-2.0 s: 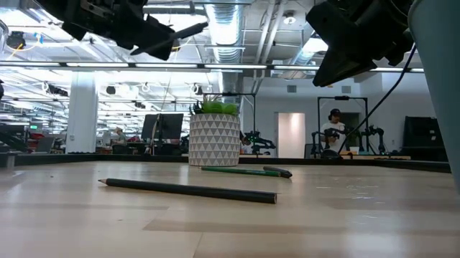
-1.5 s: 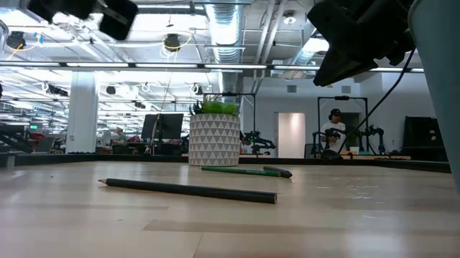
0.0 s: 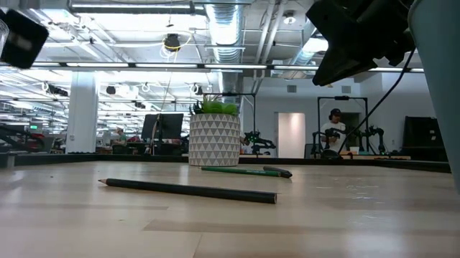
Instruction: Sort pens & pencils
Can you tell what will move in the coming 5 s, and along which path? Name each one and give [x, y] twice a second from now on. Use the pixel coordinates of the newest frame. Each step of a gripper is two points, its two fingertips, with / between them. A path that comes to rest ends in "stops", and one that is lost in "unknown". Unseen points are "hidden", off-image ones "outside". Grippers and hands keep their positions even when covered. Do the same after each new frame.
robot's left gripper: outside outside outside outside [70, 35]/[61, 29] [123, 64]/[120, 60] [140, 75]/[138, 72] [137, 90]/[135, 87] [134, 89]/[131, 86] [134, 90]/[130, 87] [132, 94]/[129, 91]
robot's right gripper: [315, 82]/[321, 83] [315, 82]/[321, 83] [314, 82]/[321, 83] [314, 82]/[321, 83] [312, 84]/[318, 85] [304, 89]/[311, 90] [292, 119]/[299, 117] [294, 121]/[301, 121] [292, 127]/[300, 130] [284, 132]/[292, 134] [278, 127]/[288, 130]

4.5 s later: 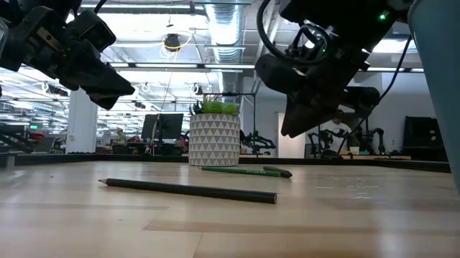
black pen: [278, 172] [278, 172] [278, 172] [279, 172] [279, 172] [278, 172] [276, 171] [275, 155] [275, 113] [274, 72] [276, 39]
robot's left gripper: [134, 90]/[130, 87] [132, 94]/[129, 91] [130, 98]/[127, 95] [130, 98]/[127, 95] [130, 98]/[127, 95] [130, 98]/[127, 95] [130, 98]/[127, 95] [130, 98]/[127, 95] [128, 101]/[125, 98] stops
robot's right gripper: [284, 132]/[292, 134] [278, 127]/[288, 130] [273, 163]/[289, 164] [274, 162]/[289, 162] [273, 172]/[287, 173] [275, 173]/[286, 173] [277, 173]/[283, 173] [277, 172]/[283, 172] [279, 156]/[285, 156] [266, 99]/[272, 100] [279, 38]/[284, 39]

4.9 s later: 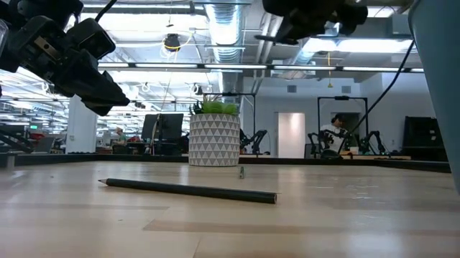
robot's left gripper: [128, 102]/[125, 99] [128, 102]/[125, 99] [130, 98]/[127, 95] [138, 92]/[135, 89] [138, 90]/[135, 88] [146, 67]/[143, 63] [136, 4]/outside outside outside outside outside
robot's right gripper: [278, 42]/[283, 43] [280, 27]/[284, 29] outside outside outside outside outside outside outside outside outside

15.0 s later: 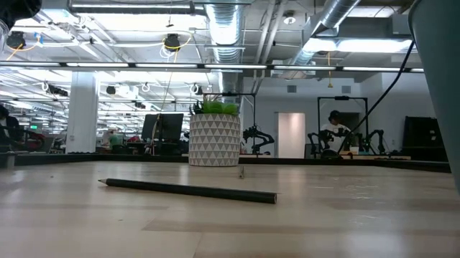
robot's left gripper: outside outside [64, 1]/outside [120, 27]/[115, 23] [146, 53]/[141, 48] [174, 104]/[168, 101] [165, 126]/[155, 122] [160, 127]/[150, 122] [169, 134]/[160, 132] [172, 168]/[162, 166] [171, 175]/[161, 175]
robot's right gripper: outside outside [236, 8]/[254, 18] [238, 49]/[256, 59] [251, 58]/[270, 64] [255, 51]/[273, 56] [261, 44]/[280, 47] stops

